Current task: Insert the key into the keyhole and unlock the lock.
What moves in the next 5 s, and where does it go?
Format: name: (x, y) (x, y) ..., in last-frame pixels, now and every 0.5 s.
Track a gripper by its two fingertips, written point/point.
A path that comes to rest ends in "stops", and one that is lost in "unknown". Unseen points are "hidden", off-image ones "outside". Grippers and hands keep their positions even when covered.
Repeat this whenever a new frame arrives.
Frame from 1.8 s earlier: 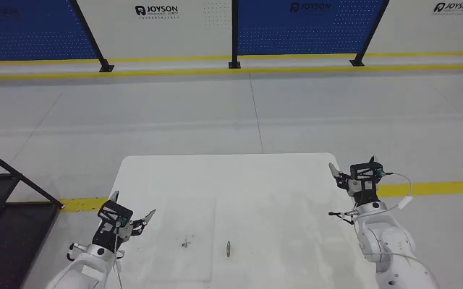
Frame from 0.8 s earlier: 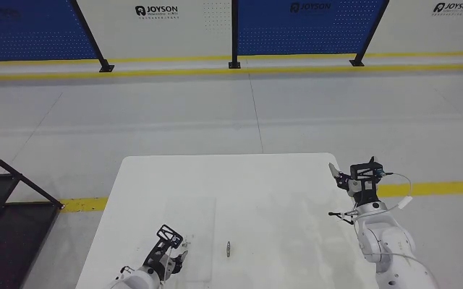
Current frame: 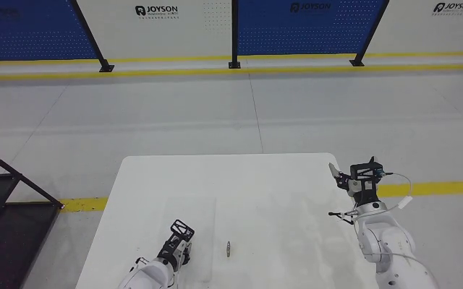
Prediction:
small silver key: hidden hidden hidden hidden (169, 232) (169, 232) (169, 232) (169, 232) (169, 232) (170, 227) (171, 221)
brass padlock: (229, 249) (229, 249) (229, 249) (229, 249) (229, 249) (229, 249) (229, 249) (229, 249) (229, 239) (233, 228) (238, 217)
robot's left gripper: (179, 237)/(192, 247) (184, 239)/(187, 240) (184, 237)/(184, 237) (180, 231)/(181, 231) (167, 229)/(167, 229) (167, 229)/(167, 229) (167, 229)/(167, 229) (167, 229)/(167, 229) (167, 229)/(167, 229) (166, 220)/(166, 220) (168, 218)/(168, 218)
robot's right gripper: (327, 165)/(374, 160) (327, 165)/(374, 160) (327, 165)/(374, 160) (327, 165)/(374, 160) (318, 172)/(363, 163) (252, 251)/(280, 219) (222, 267)/(249, 235) (216, 259)/(238, 236) (224, 241)/(225, 241) (231, 215)/(232, 215) (234, 214)/(234, 213)

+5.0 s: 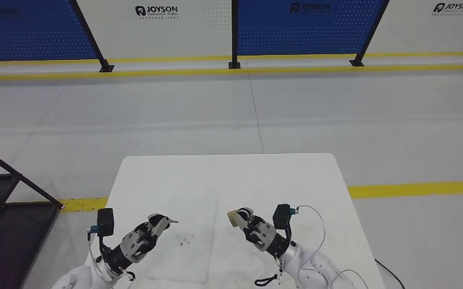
small silver key: (171, 221) (183, 212) (187, 206) (193, 208) (197, 208) (200, 207) (204, 207) (208, 208) stops
brass padlock: (238, 217) (223, 213) (221, 210) (221, 204) (220, 202) (218, 204) stops
robot's left gripper: (168, 218)/(168, 218) (177, 208)/(177, 208) (179, 203)/(179, 203) (185, 207)/(185, 207) (190, 205)/(190, 205) (192, 203)/(192, 203) (196, 203)/(196, 203) (201, 203)/(201, 206) (196, 199)/(194, 220) (200, 204)/(200, 211) (200, 207)/(200, 207)
robot's right gripper: (234, 214)/(234, 213) (220, 208)/(220, 208) (219, 205)/(219, 204) (220, 197)/(220, 196) (218, 195)/(218, 195) (216, 198)/(216, 198) (216, 199)/(216, 199) (215, 201)/(215, 200) (219, 200)/(219, 200) (217, 201)/(217, 200) (214, 201)/(215, 201)

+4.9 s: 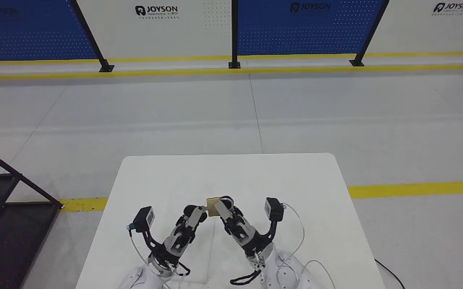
small silver key: (208, 208) (209, 209) (211, 211) (211, 211) (211, 213) (211, 214) (211, 215) (212, 214) (192, 250) (194, 250) (197, 248)
brass padlock: (218, 207) (219, 208) (220, 210) (221, 210) (221, 210) (221, 210) (223, 210) (223, 208) (197, 241) (198, 240) (202, 238)
robot's left gripper: (201, 207)/(201, 207) (202, 207)/(202, 207) (204, 212)/(205, 212) (206, 211)/(206, 212) (207, 215)/(208, 215) (208, 215)/(208, 216) (207, 216)/(208, 216) (170, 203)/(191, 243) (151, 210)/(152, 239) stops
robot's right gripper: (215, 201)/(215, 201) (216, 203)/(216, 202) (216, 204)/(216, 204) (216, 205)/(216, 204) (216, 205)/(216, 205) (216, 205)/(216, 205) (216, 205)/(217, 205) (216, 205)/(216, 204) (190, 240)/(191, 240) (178, 246)/(199, 237) (185, 241)/(218, 221)

